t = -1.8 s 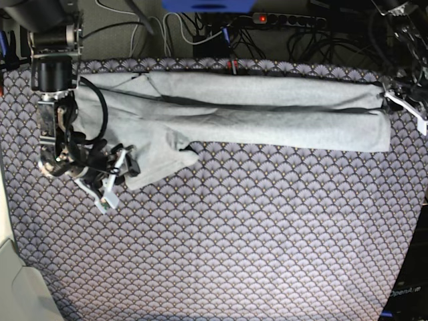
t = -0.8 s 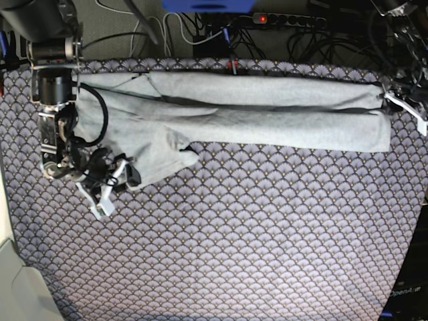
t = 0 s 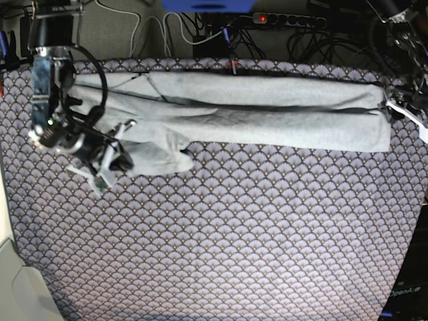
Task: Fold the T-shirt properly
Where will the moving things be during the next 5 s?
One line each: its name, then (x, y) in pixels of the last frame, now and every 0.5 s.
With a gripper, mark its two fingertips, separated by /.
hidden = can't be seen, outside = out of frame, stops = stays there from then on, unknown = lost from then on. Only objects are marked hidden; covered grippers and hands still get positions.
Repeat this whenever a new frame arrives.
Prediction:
grey T-shirt with black lettering: (211, 116) (215, 113) (219, 111) stops
robot's left gripper: (405, 117)/(387, 120) (404, 118)/(386, 120) (404, 119)/(386, 122) (404, 119)/(386, 122) (404, 119)/(386, 122) (404, 119)/(386, 122) (400, 122)/(383, 126) (384, 128)/(368, 132) (383, 123)/(367, 127) (374, 125)/(372, 125) (374, 141)/(371, 142)
robot's right gripper: (132, 166)/(131, 167) (112, 135)/(110, 136) (105, 105)/(103, 106) (106, 96)/(105, 97) (109, 87)/(107, 88) (114, 84)/(100, 92) (77, 100)/(63, 106) (78, 97)/(64, 103) (78, 102)/(64, 108) stops

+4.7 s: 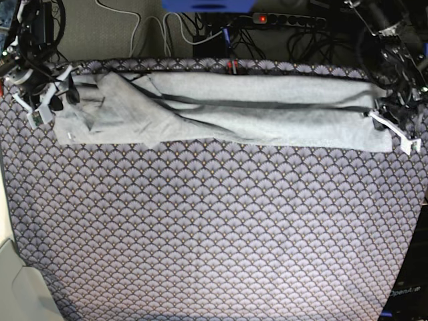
grey T-shirt with black lettering: (220, 110) (216, 111) (200, 112) (183, 111) (178, 109) (176, 109) stops
robot's left gripper: (377, 127)/(374, 127) (365, 142)/(361, 142) (303, 145)/(300, 145) (237, 137)/(233, 137) (217, 126)/(213, 125) (206, 125)/(199, 123) (208, 132)/(192, 127) (295, 138)/(295, 138) (291, 131)/(290, 131) stops
robot's right gripper: (78, 101)/(64, 107) (79, 101)/(65, 107) (86, 99)/(73, 106) (85, 99)/(71, 106) (85, 103)/(71, 110) (85, 103)/(71, 110) (85, 103)/(71, 110) (59, 118)/(45, 124) (47, 118)/(34, 120) (43, 112)/(26, 112) (51, 125)/(33, 126)

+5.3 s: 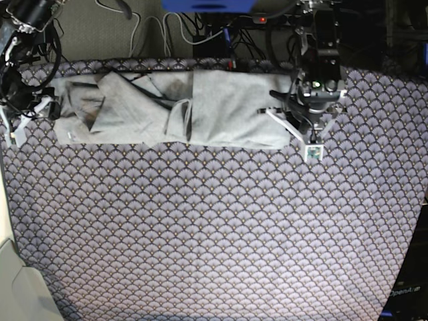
grey T-shirt with black lettering: (174, 109) (174, 109) (175, 109) (175, 109) (175, 109) (175, 109) (175, 109) (175, 110) (179, 110) (189, 110) (199, 110)
robot's left gripper: (290, 131)/(289, 131) (290, 131)/(290, 131) (290, 131)/(289, 131) (290, 131)/(289, 131) (290, 131)/(289, 131) (290, 131)/(289, 131) (290, 131)/(289, 131) (290, 131)/(290, 131) (293, 134)/(292, 134) (330, 138)/(330, 138) (351, 134)/(351, 134)
robot's right gripper: (58, 115)/(40, 116) (65, 115)/(47, 116) (74, 115)/(56, 116) (72, 116)/(55, 117) (72, 116)/(55, 118) (73, 116)/(55, 117) (69, 114)/(66, 115) (59, 121)/(56, 122) (82, 115)/(79, 116) (102, 118)/(99, 119) (140, 127)/(137, 129)

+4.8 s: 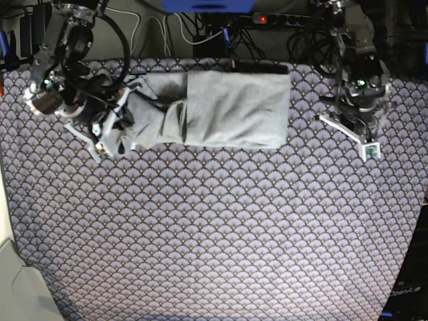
grey T-shirt with black lettering: (195, 110) (206, 111) (218, 112) (226, 110) (229, 109) (229, 108) (229, 108) (229, 108) (228, 109) (222, 116) (210, 126)
robot's left gripper: (346, 133)/(346, 133) (363, 131)/(363, 131) (369, 130)/(369, 130) (369, 124)/(369, 124) (376, 121)/(376, 121) (374, 121)/(374, 121) (339, 94)/(338, 94) (307, 73)/(307, 73) (280, 91)/(279, 91) (276, 110)/(276, 110) (262, 136)/(262, 136)
robot's right gripper: (130, 122)/(127, 124) (170, 122)/(167, 124) (232, 126)/(229, 129) (271, 110)/(269, 113) (273, 117)/(271, 120) (280, 116)/(265, 138) (207, 144)/(191, 162) (149, 149)/(148, 150) (150, 143)/(149, 144) (148, 142)/(147, 143) (151, 167)/(150, 168)

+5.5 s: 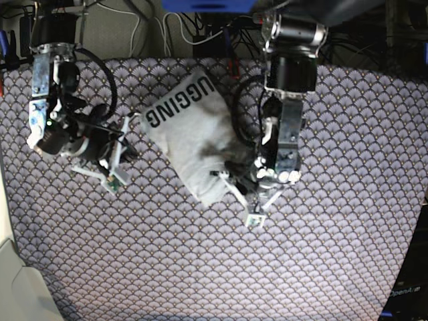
grey T-shirt with black lettering: (199, 137) (198, 137) (197, 137) (193, 141) (189, 146) stops
robot's left gripper: (236, 188)/(236, 188) (247, 209)/(247, 209) (258, 158)/(257, 158) (228, 173)/(227, 173) (222, 192)/(222, 192) (208, 197)/(208, 197) (289, 179)/(289, 179) (330, 149)/(329, 149) (337, 140)/(337, 140) (343, 136)/(342, 136) (349, 135)/(349, 135)
robot's right gripper: (136, 155)/(135, 156) (130, 154)/(129, 155) (132, 146)/(131, 147) (138, 112)/(137, 113) (139, 96)/(138, 97) (127, 102)/(126, 103) (131, 140)/(130, 141) (183, 139)/(182, 140) (175, 126)/(173, 126) (167, 166)/(166, 167) (183, 177)/(182, 178)

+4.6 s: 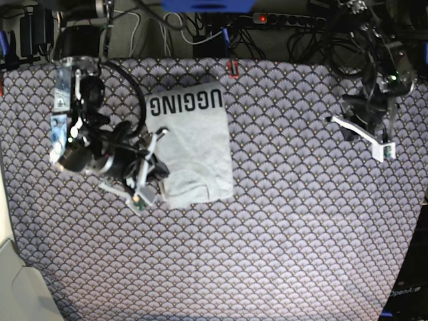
robot's left gripper: (343, 138)/(343, 138) (349, 135)/(349, 135) (348, 135)/(347, 135) (353, 133)/(352, 133) (369, 122)/(368, 123) (358, 90)/(358, 90) (310, 31)/(310, 31) outside (277, 4)/(277, 4) (298, 13)/(298, 13) (298, 13)/(298, 13)
robot's right gripper: (166, 171)/(165, 172) (185, 173)/(184, 174) (169, 179)/(168, 180) (188, 124)/(187, 126) (172, 113)/(171, 114) (124, 85)/(123, 86) (93, 22)/(92, 23) (100, 8)/(99, 8) (123, 6)/(122, 6) stops

